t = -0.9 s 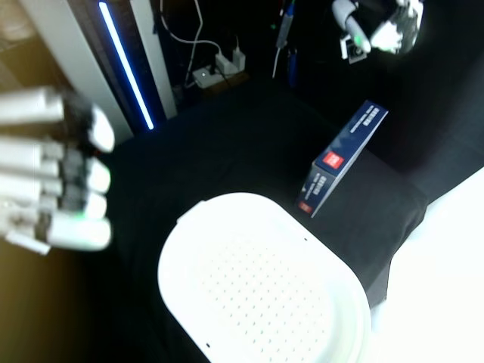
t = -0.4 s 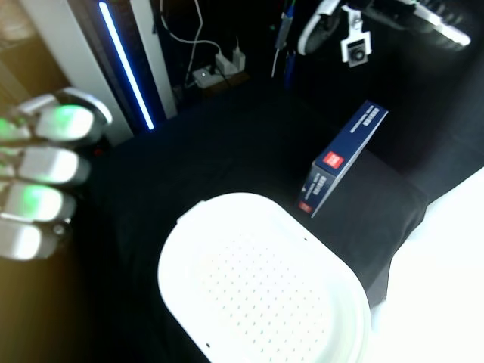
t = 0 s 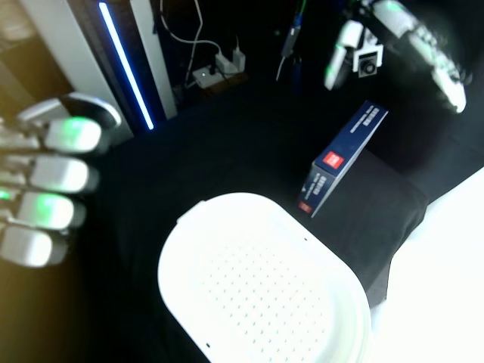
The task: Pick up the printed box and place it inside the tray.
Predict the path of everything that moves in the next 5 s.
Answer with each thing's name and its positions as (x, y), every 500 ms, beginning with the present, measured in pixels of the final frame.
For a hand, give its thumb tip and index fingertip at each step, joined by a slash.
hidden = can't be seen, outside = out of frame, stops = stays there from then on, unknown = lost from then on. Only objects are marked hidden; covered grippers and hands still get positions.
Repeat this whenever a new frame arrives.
printed calculator box: (340, 157) (340, 157) (331, 155) (355, 131) (334, 117) (304, 115) (288, 118) (273, 121) (268, 160) (261, 190) (252, 214)
left robot hand: (116, 121)/(101, 136) (131, 114)/(116, 134) (137, 114)/(121, 134) (145, 124)/(135, 141) (172, 129)/(197, 167) (200, 130)/(246, 171) (222, 132)/(265, 152) (244, 133)/(284, 134) (242, 152)/(279, 143) (240, 170)/(277, 154) (237, 191)/(279, 176)
right robot hand: (329, 86)/(460, 109) (318, 116)/(420, 157) (332, 126)/(351, 154) (355, 93)/(381, 125) (342, 74)/(366, 111) (321, 73)/(340, 115) (312, 79)/(326, 125) (302, 85)/(312, 135) (292, 55)/(360, 101) (286, 38)/(381, 79) (286, 38)/(373, 77)

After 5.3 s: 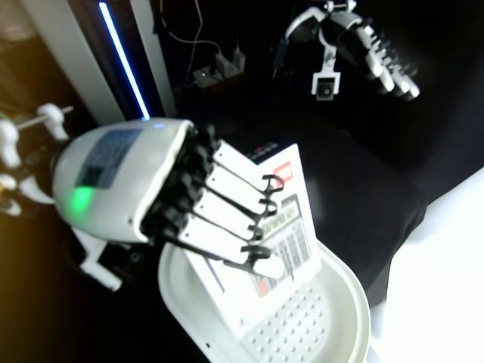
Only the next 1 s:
printed calculator box: (247, 235) (251, 263) (255, 291)
left robot hand: (234, 208)/(278, 196) (240, 213)/(296, 200) (244, 189)/(340, 153)
right robot hand: (287, 37)/(377, 75) (295, 38)/(375, 80) (301, 42)/(373, 85)

